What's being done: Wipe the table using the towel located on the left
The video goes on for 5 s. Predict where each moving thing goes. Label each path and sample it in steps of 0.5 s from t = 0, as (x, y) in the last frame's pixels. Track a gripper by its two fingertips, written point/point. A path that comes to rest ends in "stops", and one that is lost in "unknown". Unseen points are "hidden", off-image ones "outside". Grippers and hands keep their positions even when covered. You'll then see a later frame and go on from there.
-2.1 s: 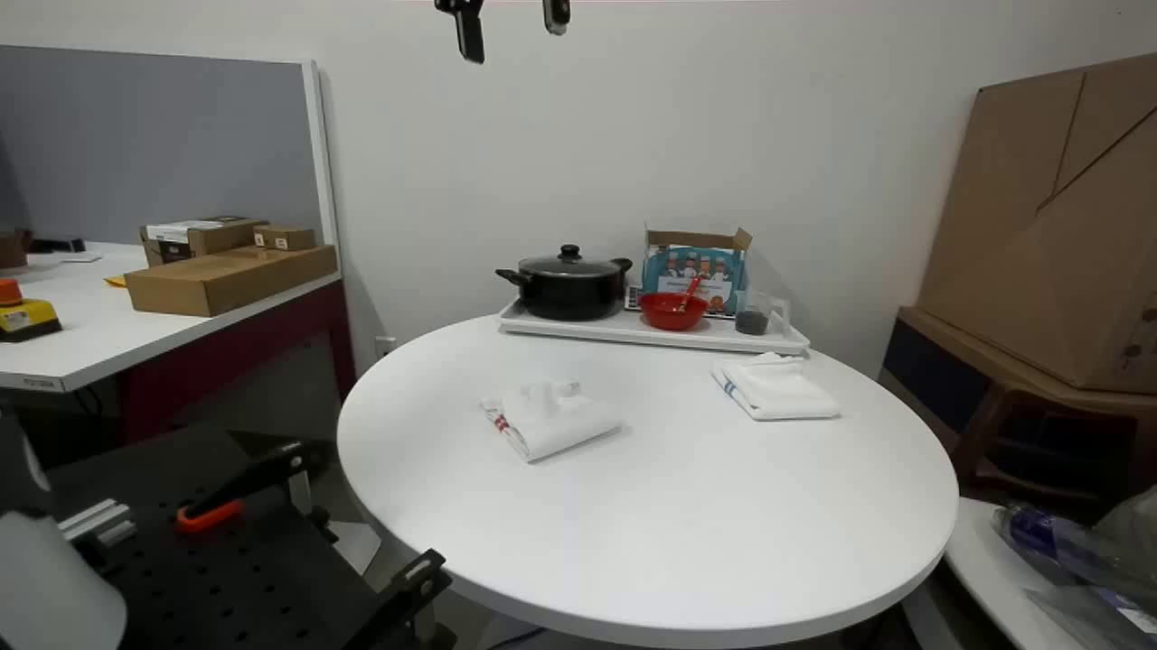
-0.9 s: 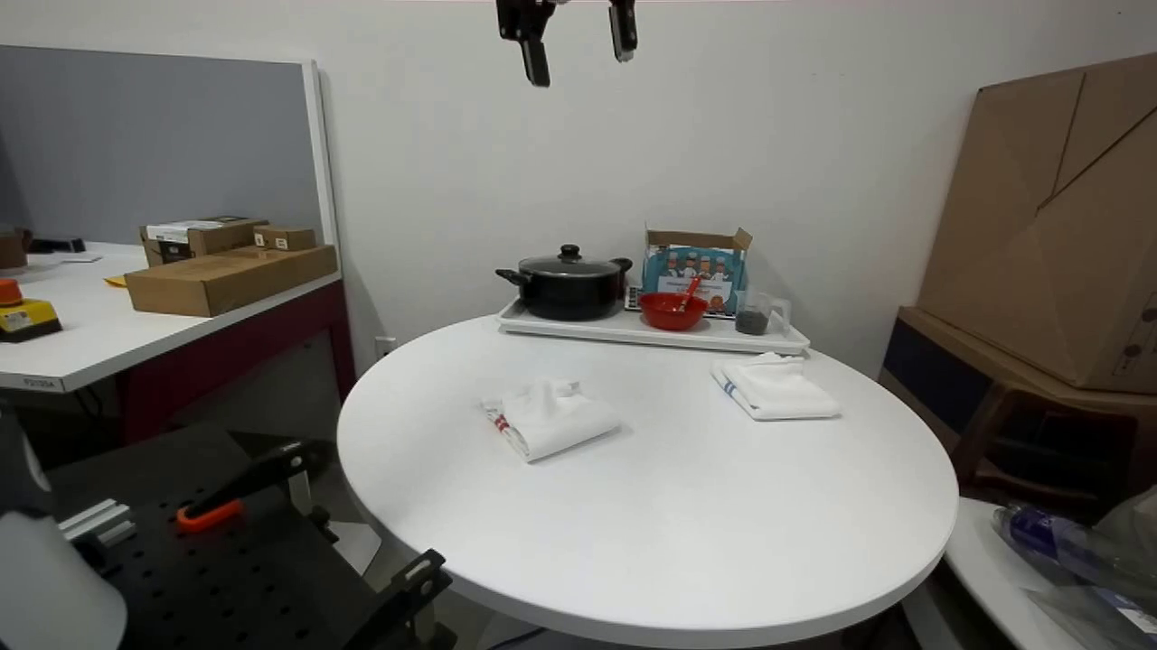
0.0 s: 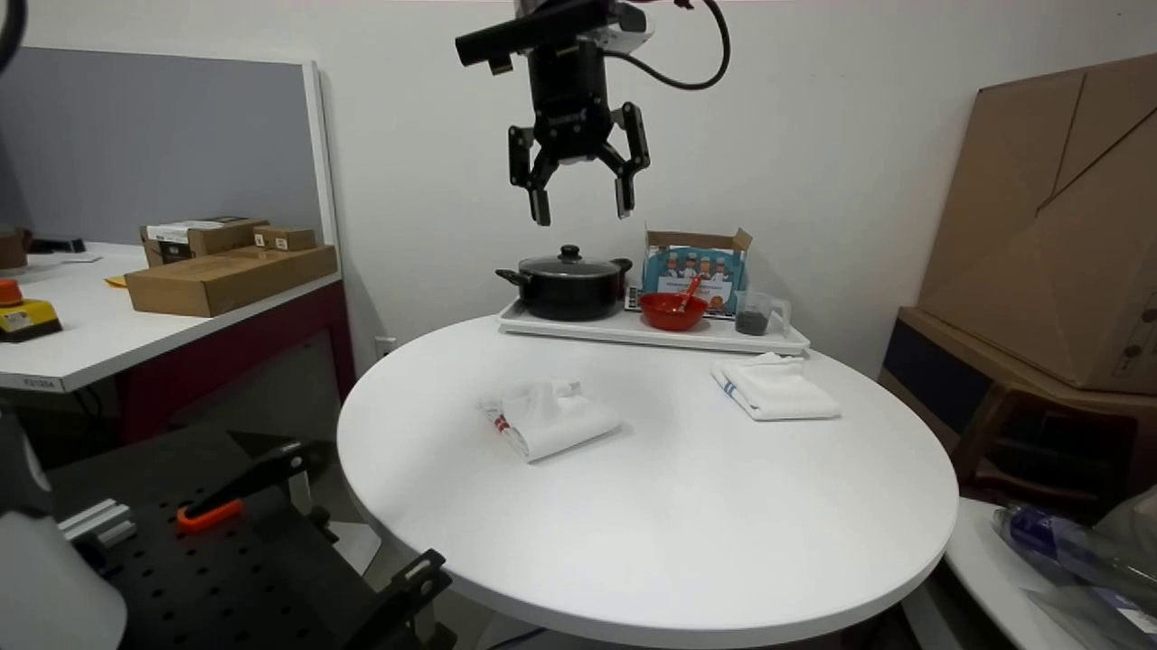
white towel with red stripes: (550, 419) (550, 419) (550, 419) (550, 419) (550, 419) (550, 419) (557, 419) (564, 417) (552, 407) (544, 388) (530, 373)
gripper: (624, 216)/(551, 225) (635, 275)/(563, 283) (633, 317)/(566, 322) (620, 351)/(556, 354) (593, 381)/(531, 385) (597, 400)/(537, 405) (589, 416)/(558, 419) (571, 418)/(568, 418) (563, 406)/(558, 406) (565, 380)/(560, 381) (540, 369)/(536, 370)

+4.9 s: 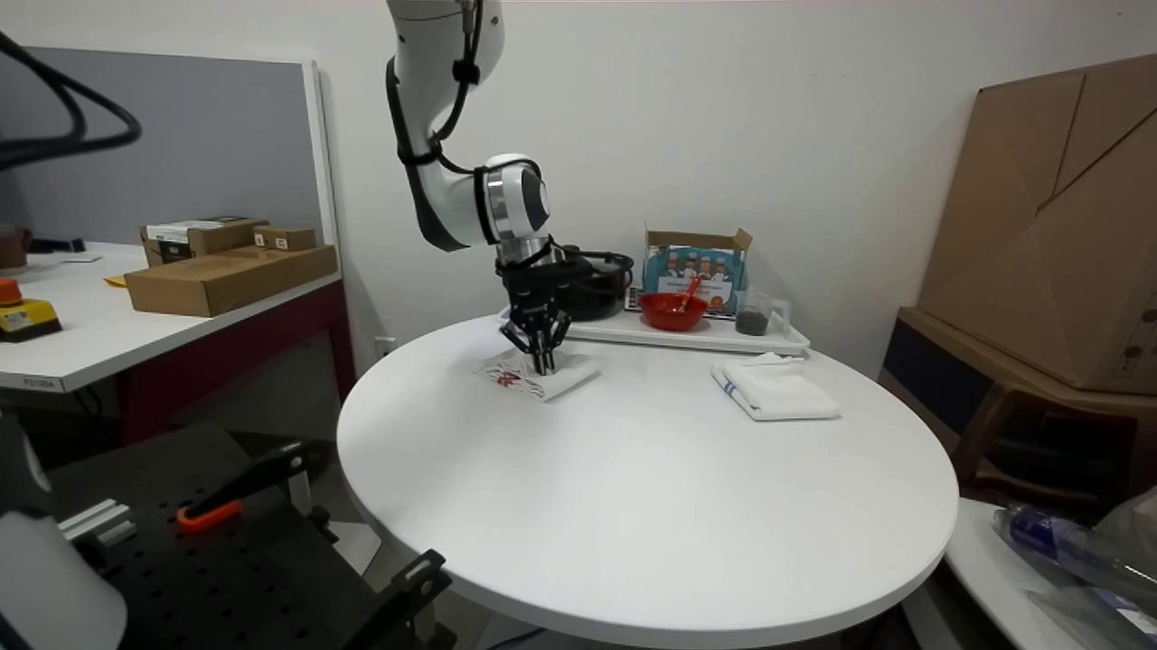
white towel with red stripes: (539, 374) (505, 370) (485, 389) (510, 439) (634, 485) (676, 466) (639, 409) (579, 374) (524, 370) (485, 387) (534, 414)
gripper: (549, 371)/(545, 372) (515, 366)/(511, 367) (496, 383)/(492, 384) (512, 437)/(507, 438) (641, 483)/(635, 484) (726, 453)/(720, 453) (655, 397)/(650, 399) (591, 360)/(587, 361) (528, 367)/(525, 368) (496, 383)/(492, 384) (494, 417)/(489, 418)

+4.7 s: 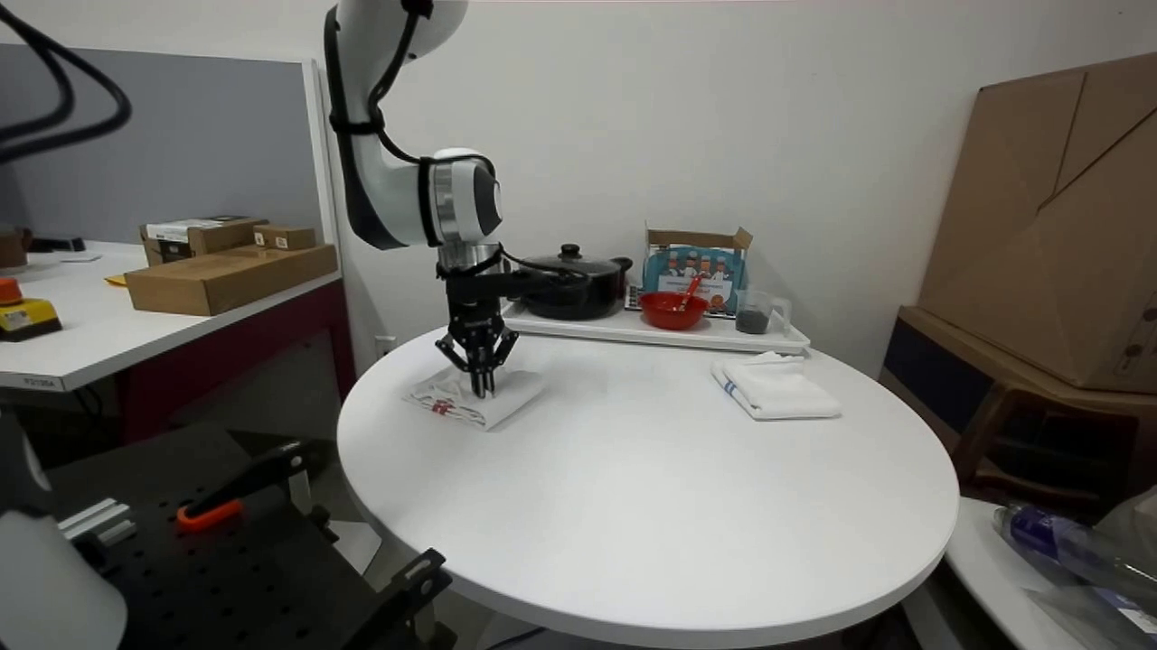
white towel with red stripes: (474, 395) (565, 423) (656, 451) (721, 465) (683, 426) (645, 387) (615, 365) (596, 370) (559, 374) (577, 410) (595, 445)
gripper: (487, 394)/(483, 395) (519, 430)/(514, 431) (673, 483)/(668, 484) (730, 443)/(725, 444) (690, 376)/(686, 377) (650, 326)/(646, 327) (619, 368)/(615, 369) (601, 367)/(598, 368) (568, 371)/(565, 372) (579, 400)/(575, 401) (614, 441)/(610, 442)

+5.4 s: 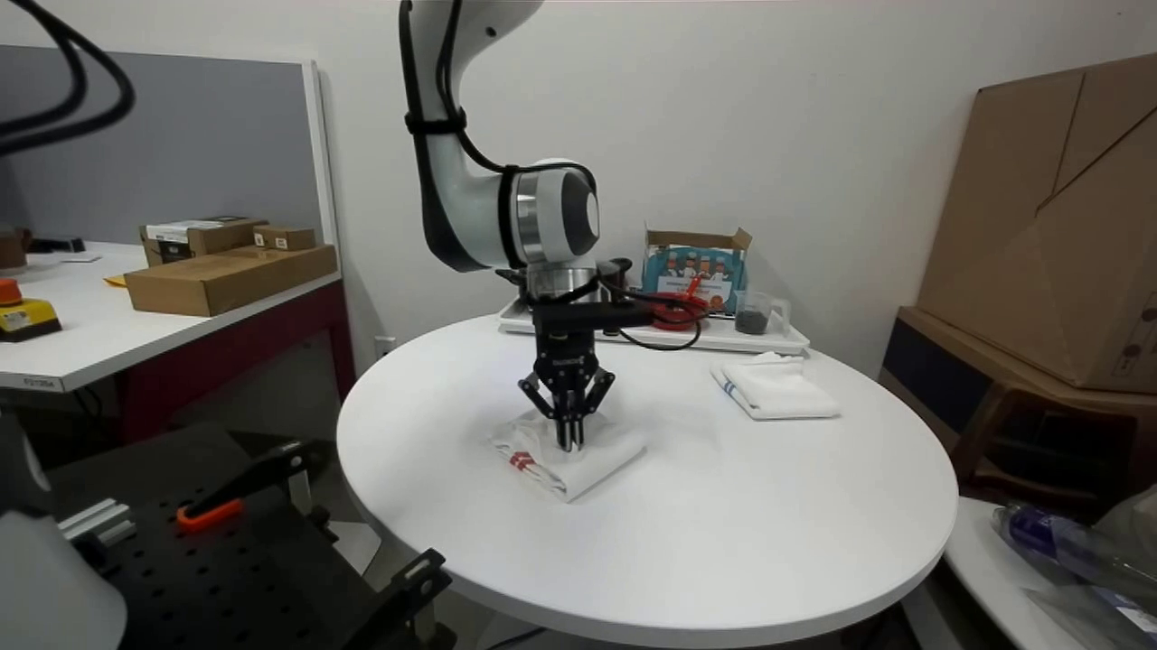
white towel with red stripes: (568, 453) (517, 423) (530, 392) (599, 390) (689, 422) (616, 433) (558, 440) (596, 422) (634, 404) (698, 446) (696, 473)
gripper: (577, 448)/(572, 448) (515, 422)/(510, 423) (545, 379)/(541, 380) (613, 376)/(610, 377) (704, 413)/(700, 414) (691, 447)/(686, 448) (551, 433)/(547, 434) (550, 398)/(546, 400) (653, 395)/(649, 397) (744, 437)/(739, 438) (711, 467)/(706, 468)

